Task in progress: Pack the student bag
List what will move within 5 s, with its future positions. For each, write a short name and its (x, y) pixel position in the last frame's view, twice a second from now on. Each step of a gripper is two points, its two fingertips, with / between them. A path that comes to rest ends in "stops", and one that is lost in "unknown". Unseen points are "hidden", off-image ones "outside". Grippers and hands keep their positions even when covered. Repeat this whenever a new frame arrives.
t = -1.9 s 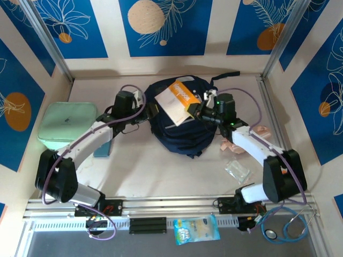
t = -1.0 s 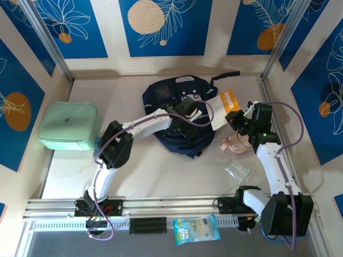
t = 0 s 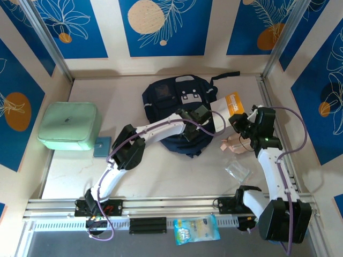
white and orange notebook: (228, 112) (239, 117) (222, 121) (199, 120) (188, 115) (186, 115) (188, 116) hidden hidden hidden hidden
robot's left gripper: (186, 129)/(187, 131) (184, 113)/(184, 113) (185, 107)/(185, 107) (185, 101)/(185, 101) (185, 100)/(185, 100) (185, 101)/(185, 101) (185, 105)/(185, 105) (180, 115)/(192, 120) (142, 128)/(154, 123) (148, 124)/(154, 120) (151, 121)/(152, 121)
robot's right gripper: (237, 115)/(237, 115) (247, 122)/(247, 122) (233, 124)/(233, 124) (206, 121)/(206, 122) (196, 115)/(197, 117) (193, 111)/(194, 121) (206, 118)/(208, 129) (226, 117)/(228, 129) (215, 122)/(219, 133) (210, 127)/(215, 139) (204, 129)/(210, 140)

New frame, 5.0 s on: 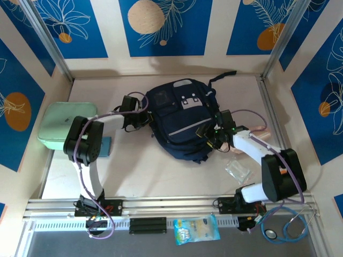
navy blue backpack: (184, 117) (166, 110) stops
robot's left gripper: (151, 121)/(152, 121) (144, 126)/(144, 126) (150, 129)/(150, 129) stops
robot's right gripper: (204, 129)/(210, 139) (196, 105)/(202, 114) (201, 99)/(210, 106) (170, 134)/(177, 136) (163, 135)/(169, 137) (164, 131)/(168, 132) (169, 131)/(169, 132) (191, 136)/(193, 137) stops

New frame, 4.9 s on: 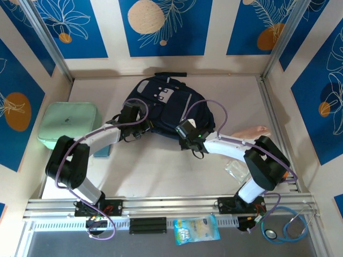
navy blue backpack: (169, 109) (167, 109) (161, 110) (155, 112) (156, 112) (157, 112) (158, 111) (164, 114) (170, 117) stops
robot's left gripper: (151, 128)/(151, 128) (148, 127)/(148, 127) (123, 130)/(131, 124) (129, 139)/(134, 131) (137, 137)/(137, 136) (138, 137)/(138, 137) (140, 134)/(140, 134) (135, 128)/(140, 125) (125, 133)/(134, 127) (133, 140)/(136, 138) (134, 139)/(134, 138)
robot's right gripper: (189, 135)/(191, 135) (196, 135)/(196, 135) (162, 140)/(162, 140) (146, 141)/(146, 141) (148, 142)/(148, 142) (172, 140)/(172, 140) (187, 138)/(187, 138) (163, 154)/(164, 154) (145, 145)/(145, 145) (146, 146)/(146, 146) (167, 148)/(167, 148)

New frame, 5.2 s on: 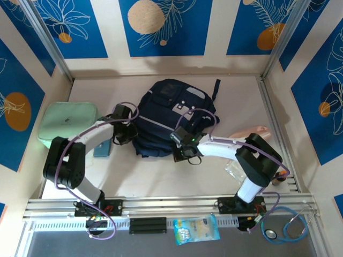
robot's left gripper: (134, 138)/(134, 138) (133, 139)/(133, 139) (135, 139)/(135, 139) (143, 148)/(146, 147) (143, 132)/(159, 137) (165, 129)/(174, 144) (169, 131)/(173, 144) (172, 131)/(173, 136) (173, 130)/(175, 137) (172, 136)/(174, 142) (174, 136)/(174, 136)
robot's right gripper: (180, 149)/(180, 150) (203, 136)/(203, 136) (208, 129)/(214, 132) (213, 118)/(223, 125) (210, 114)/(219, 124) (215, 115)/(223, 126) (216, 117)/(223, 128) (216, 118)/(223, 129) (207, 113)/(213, 122) stops

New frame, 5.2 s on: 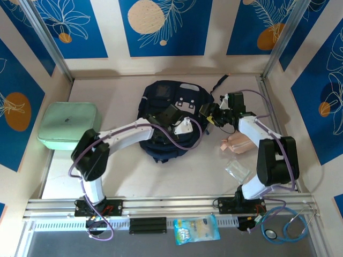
robot's left gripper: (173, 133)/(174, 133) (171, 134)/(171, 134) (171, 134)/(171, 134) (170, 134)/(170, 135) (170, 134)/(170, 134) (177, 127)/(177, 127) (180, 127)/(180, 127) (183, 125)/(183, 125) (180, 126)/(180, 126) (179, 125)/(180, 127) (167, 136)/(174, 138)
robot's right gripper: (207, 106)/(211, 116) (200, 98)/(204, 105) (197, 108)/(201, 113) (197, 114)/(199, 116) (199, 115)/(199, 115) (196, 118)/(197, 118) (190, 124)/(190, 124) (202, 118)/(207, 122) (201, 110)/(204, 120) (189, 112)/(191, 121) (187, 115)/(188, 118)

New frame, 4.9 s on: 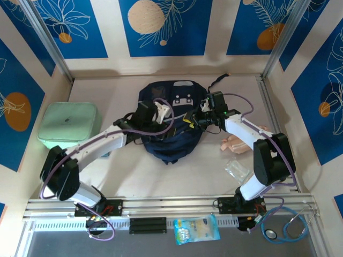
navy blue backpack: (173, 119) (171, 119) (171, 118) (171, 118) (171, 118) (171, 118) (177, 119) (179, 120) stops
robot's left gripper: (167, 129)/(174, 132) (171, 141)/(179, 141) (174, 139)/(180, 139) (177, 135)/(182, 135) (178, 136)/(181, 136) (179, 137)/(179, 137) (162, 143)/(162, 143) (157, 140)/(157, 140) (167, 146)/(167, 146) (161, 142)/(161, 142) (159, 137)/(159, 137)
robot's right gripper: (187, 115)/(188, 118) (186, 115)/(187, 118) (186, 114)/(186, 117) (185, 114)/(186, 117) (185, 114)/(186, 117) (186, 115)/(186, 117) (194, 113)/(194, 115) (197, 112)/(199, 120) (190, 119)/(191, 126) (193, 121)/(193, 122) (194, 117)/(194, 118)

